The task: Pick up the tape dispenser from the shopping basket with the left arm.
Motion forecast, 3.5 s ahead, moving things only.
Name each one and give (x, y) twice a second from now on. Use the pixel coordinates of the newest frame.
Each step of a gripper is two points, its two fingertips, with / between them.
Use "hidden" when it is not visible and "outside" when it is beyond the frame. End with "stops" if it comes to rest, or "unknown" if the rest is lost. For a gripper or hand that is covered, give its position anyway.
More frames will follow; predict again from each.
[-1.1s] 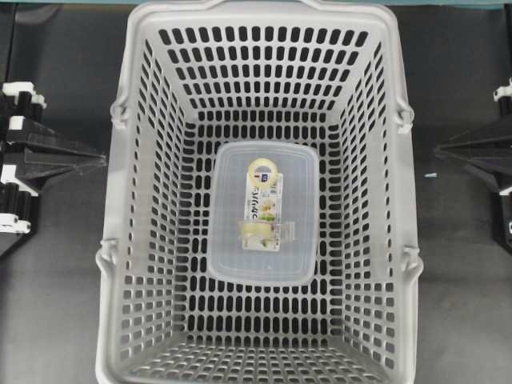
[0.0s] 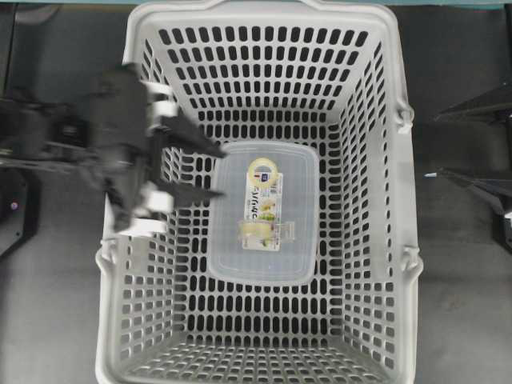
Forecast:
clear tape dispenser with yellowish tape: (266, 232) (266, 232) (267, 226) (268, 212) (269, 198) (270, 194) stops
left gripper: (226, 154)/(225, 194) (247, 185)/(244, 231) (259, 199)/(256, 246) (258, 190)/(256, 228) (258, 180)/(257, 211) (258, 178)/(257, 207) stops

